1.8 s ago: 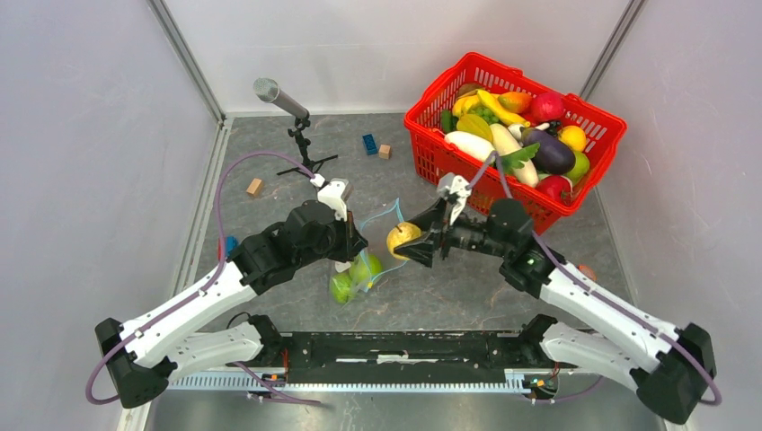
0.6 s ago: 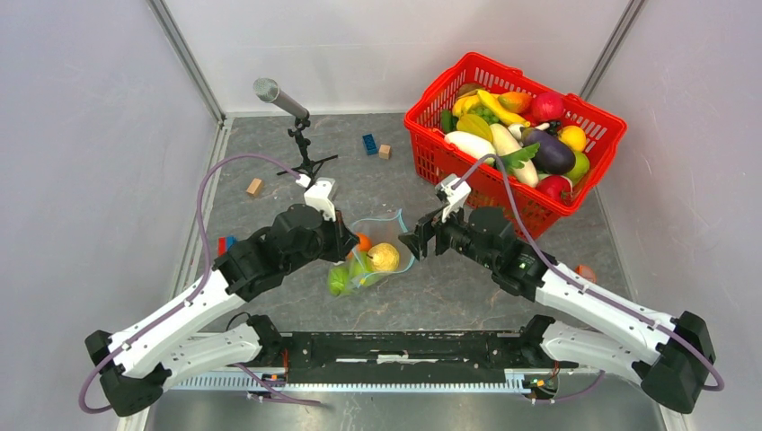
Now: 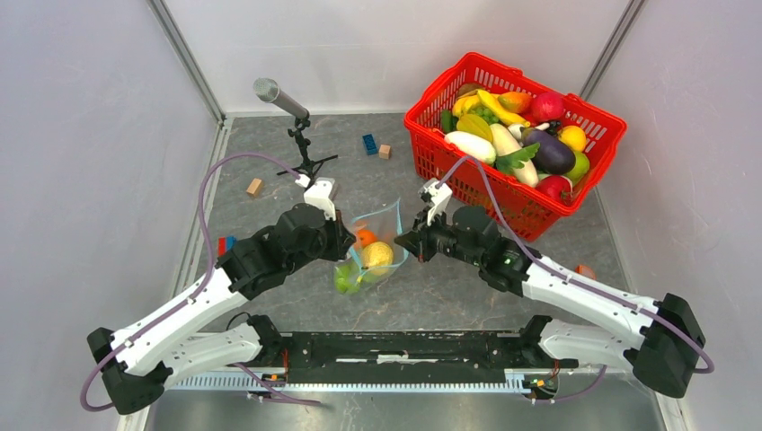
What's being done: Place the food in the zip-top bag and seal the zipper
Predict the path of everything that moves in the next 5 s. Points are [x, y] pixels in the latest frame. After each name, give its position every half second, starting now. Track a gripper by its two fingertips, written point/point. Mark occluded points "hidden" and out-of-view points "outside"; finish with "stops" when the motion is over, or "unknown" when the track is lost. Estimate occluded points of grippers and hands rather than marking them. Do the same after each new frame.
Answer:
clear zip-top bag with blue zipper: [370, 249] [363, 232] [362, 232] [362, 241] [361, 255] stops
yellow pear: [376, 256] [362, 229] [364, 217] [363, 222] [359, 239] [358, 245] stops
orange fruit: [366, 239] [373, 222] [359, 226] [346, 240] [332, 261] [327, 269] stops
bumpy green fruit: [346, 279] [371, 266] [358, 265] [347, 275] [339, 292] [336, 299] stops
smooth green fruit: [370, 268] [377, 247] [367, 247] [362, 256] [359, 272] [358, 277] stops
robot's left gripper: [354, 237]/[354, 237] [334, 237]/[334, 237] [338, 233]/[338, 233] [340, 237]/[340, 237] [345, 244]/[345, 244] [354, 246]/[354, 246] stops
robot's right gripper: [395, 238]/[395, 238] [378, 206]/[378, 206] [377, 205]/[377, 205] [383, 206]/[383, 206] [389, 216]/[410, 202] [510, 119]/[550, 122] [545, 103]/[582, 111] [548, 120]/[584, 127] [542, 170]/[576, 172] [542, 172]/[562, 173] [540, 177]/[573, 176]

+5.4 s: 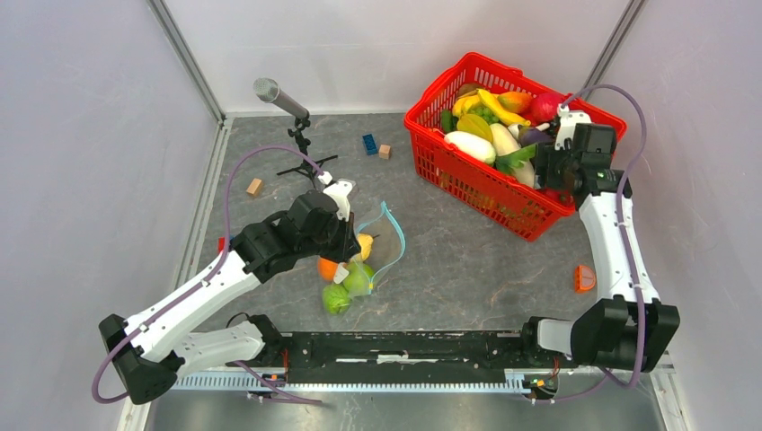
robot's right gripper: [540, 178]/[566, 177] [554, 169]/[574, 169] [541, 181]/[575, 181] [532, 179]/[565, 176] [536, 179]/[572, 177] [540, 180]/[562, 179] [554, 175]/[555, 175] [544, 176]/[577, 176] [538, 181]/[573, 180] [539, 180]/[559, 178] [552, 167]/[578, 167]

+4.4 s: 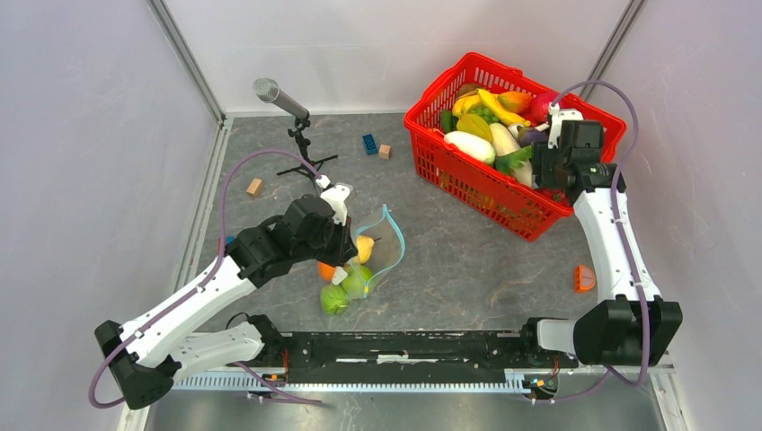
red-orange mango: [514, 102] [514, 102] [514, 102] [514, 102] hidden hidden hidden hidden hidden [438, 184] [387, 242]
red apple: [548, 107] [548, 107] [547, 108] [543, 110] hidden [567, 112] [567, 113] [568, 113] hidden [568, 113] [568, 113]
yellow banana: [500, 111] [500, 111] [500, 111] [501, 112] [507, 114] [517, 114] [518, 115] [516, 115] stops
robot's right gripper: [537, 180]/[560, 178] [548, 171]/[572, 171] [553, 132]/[584, 136] [490, 86]/[517, 74] [502, 101]/[523, 89] [514, 106]/[542, 92] [529, 100]/[539, 96] [528, 105]/[540, 102] [527, 98]/[539, 94] [440, 173]/[446, 164] [381, 236]/[385, 229]

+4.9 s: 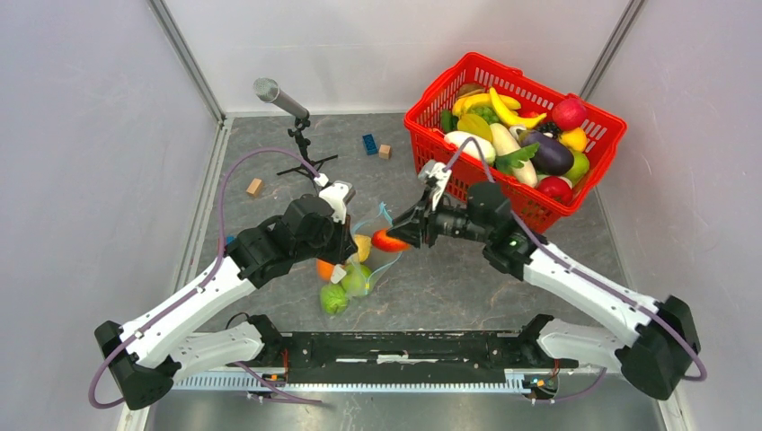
orange fruit: [327, 269] [336, 267] [343, 265] [338, 258] stops
bumpy green fruit: [333, 299] [338, 297] [343, 294] [341, 285] stops
red-orange mango: [391, 240] [377, 246] [364, 251] [352, 249] stops
red apple: [568, 113] [568, 113] [568, 113] [568, 113] hidden [568, 113] [568, 113] [569, 113] [553, 116] [502, 133] [456, 174]
robot's right gripper: [388, 229]/[392, 221] [368, 242]/[372, 235] [363, 254]/[374, 232] [397, 201]/[423, 177] [524, 98]/[571, 101] [571, 110]/[610, 121] [567, 105]/[599, 120] [555, 107]/[575, 118] [548, 105]/[571, 112] [477, 147]/[497, 130] [423, 221]/[429, 194]

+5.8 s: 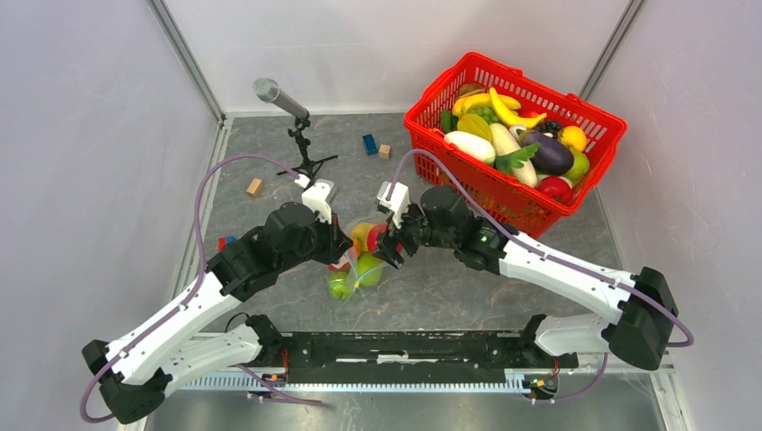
red apple: [382, 239] [379, 251] stops
yellow starfruit: [474, 127] [474, 127] [474, 127] [474, 127] [475, 128] [479, 127] [489, 122] [499, 117] [487, 132] [423, 208] [388, 236]
white oval eggplant: [470, 146] [470, 146] [470, 146] [470, 146] [470, 146] [472, 147] [477, 149] [482, 150] stops
green leaf: [517, 158] hidden hidden [517, 158] [517, 158] [518, 161] [522, 167] [526, 172] [531, 177] stops
robot's right gripper: [373, 252]/[386, 222] [390, 226]/[411, 194] [490, 122]/[534, 112] [493, 91]/[528, 83] [457, 100]/[486, 94] [455, 125]/[478, 120] [469, 115]/[484, 111] [491, 100]/[505, 100] [484, 103]/[496, 100] [403, 208]/[410, 195] [365, 245]/[373, 232]

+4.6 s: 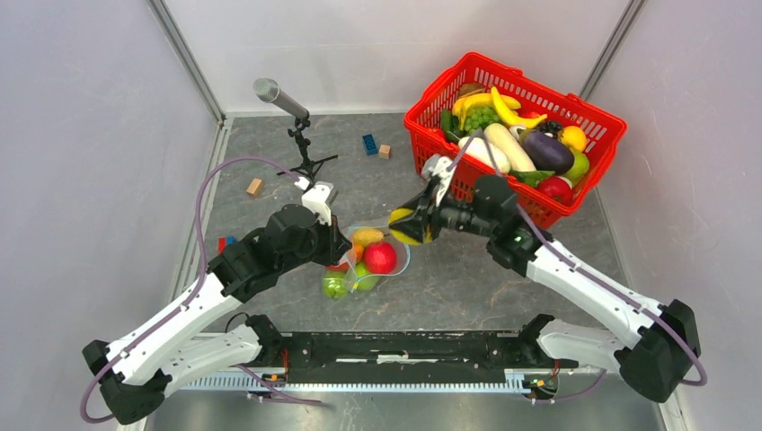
clear zip-top bag with blue zipper: [366, 256] [364, 256] [360, 257] [354, 257] [351, 258] [351, 258] [375, 244] [402, 259] [401, 263] [400, 256] [400, 256]
yellow pear: [367, 240] [362, 237] [358, 236] [352, 237] [349, 239] [350, 239] [377, 213] [373, 251] [371, 251] [374, 245] [374, 244]
orange fruit: [335, 260] [334, 260] [331, 260] [323, 260] [319, 260] [319, 260] hidden [375, 271] [375, 266] stops
bumpy green fruit: [335, 283] [334, 283] [332, 284] [322, 285] [317, 285] [317, 285] [391, 267] hidden hidden hidden hidden
smooth green fruit: [363, 275] [361, 274] [359, 273] [349, 273] [345, 274] [344, 274] [394, 253] [404, 250] stops
red-orange mango: [349, 256] [345, 255] [340, 256] [332, 257] [329, 257] [329, 257] hidden [391, 280] [386, 276] [385, 270] [385, 269]
red apple: [380, 258] [376, 255] [376, 253] [370, 252] [367, 254] [368, 255] [373, 236] [398, 259] [395, 262] [391, 257] [392, 256]
yellow starfruit: [407, 226] [383, 239] [366, 254] [356, 255] [351, 255] [351, 256] [368, 258] [417, 276] [414, 282] [415, 271] [416, 268]
robot's left gripper: [350, 243]/[350, 243] [351, 243]/[351, 243] [347, 243]/[347, 243] [337, 240]/[337, 240] [338, 241]/[338, 241] [338, 240]/[338, 240] [340, 243]/[355, 249] [324, 238]/[347, 254] [351, 245]/[368, 267] [354, 245]/[367, 271] [360, 235]/[371, 257]
robot's right gripper: [391, 222]/[397, 209] [363, 239]/[373, 227] [344, 243]/[363, 226] [353, 236]/[372, 215] [379, 247]/[398, 236] [390, 247]/[390, 247] [372, 215]/[372, 215] [393, 224]/[393, 224] stops

